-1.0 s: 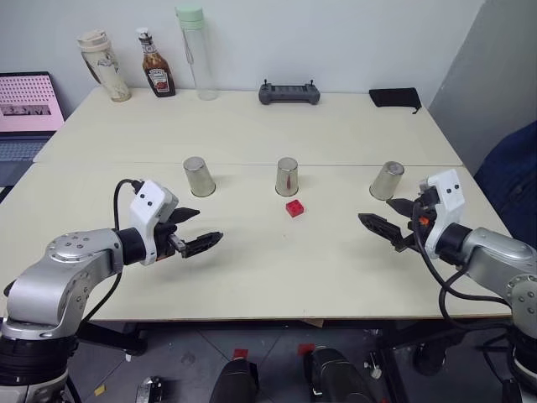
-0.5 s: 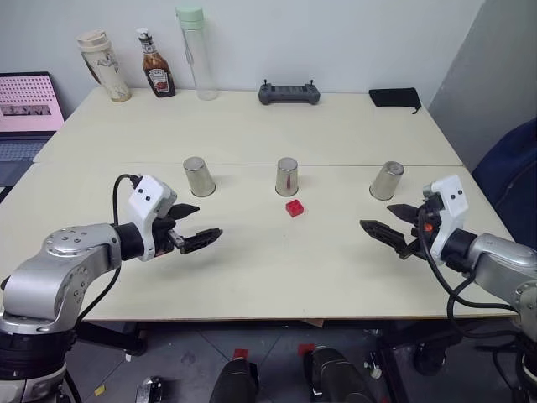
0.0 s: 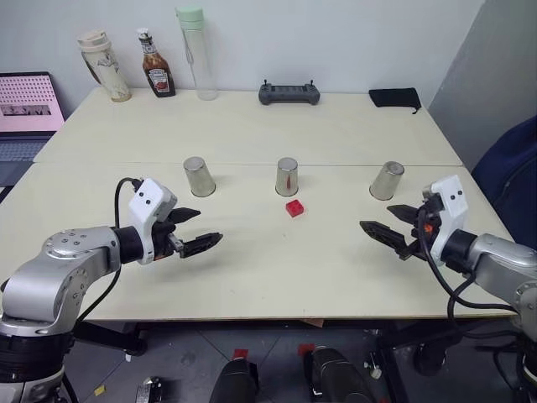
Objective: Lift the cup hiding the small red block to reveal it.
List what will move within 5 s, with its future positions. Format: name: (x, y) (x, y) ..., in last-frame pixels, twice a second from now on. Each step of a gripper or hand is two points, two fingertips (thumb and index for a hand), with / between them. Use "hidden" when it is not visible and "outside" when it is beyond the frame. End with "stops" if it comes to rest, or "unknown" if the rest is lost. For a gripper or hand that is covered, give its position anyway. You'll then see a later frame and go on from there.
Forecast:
steel cup: (287, 176) (287, 176) (287, 176) (290, 178) (293, 179) (295, 181) (196, 172) (193, 173) (204, 171) stops
steel cup: (199, 176) (199, 176) (199, 176) (199, 176) (199, 176) (199, 176) (288, 179) (290, 178) (299, 177) stops
left gripper: (201, 212)/(223, 235) (199, 210)/(222, 233) (190, 207)/(215, 226) (193, 207)/(218, 227) (196, 207)/(220, 227) (197, 206)/(221, 227) (196, 206)/(220, 227) (174, 196)/(203, 211) (169, 183)/(204, 185) (182, 173)/(214, 173) (187, 167)/(215, 167)
right gripper: (387, 207)/(360, 222) (388, 211)/(362, 226) (385, 212)/(357, 228) (385, 210)/(357, 225) (386, 209)/(357, 224) (386, 208)/(357, 222) (382, 209)/(353, 224) (354, 207)/(332, 228) (313, 196)/(297, 231) (316, 193)/(298, 227) (319, 192)/(300, 225)
hand on the left: outside outside (470, 154)/(460, 148) (357, 152)/(335, 145) (329, 173)/(305, 168) (306, 191)/(282, 187) (207, 186)/(185, 177) (238, 184)/(207, 162) (373, 149)/(352, 140) outside outside
hand on the right: outside outside outside outside outside (200, 166)/(177, 171) (294, 165)/(274, 170) (319, 192)/(292, 199) (422, 256)/(398, 261) outside outside

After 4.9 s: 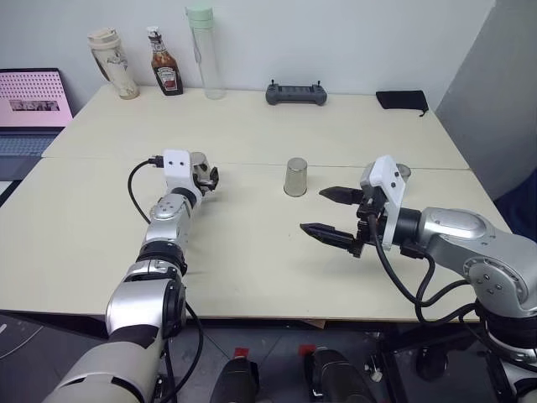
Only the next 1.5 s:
steel cup: (201, 171) (202, 166) (162, 163) (158, 175)
left gripper: (186, 168)/(216, 168) (190, 164)/(212, 164) (151, 162)/(173, 161) (145, 176)/(177, 175)

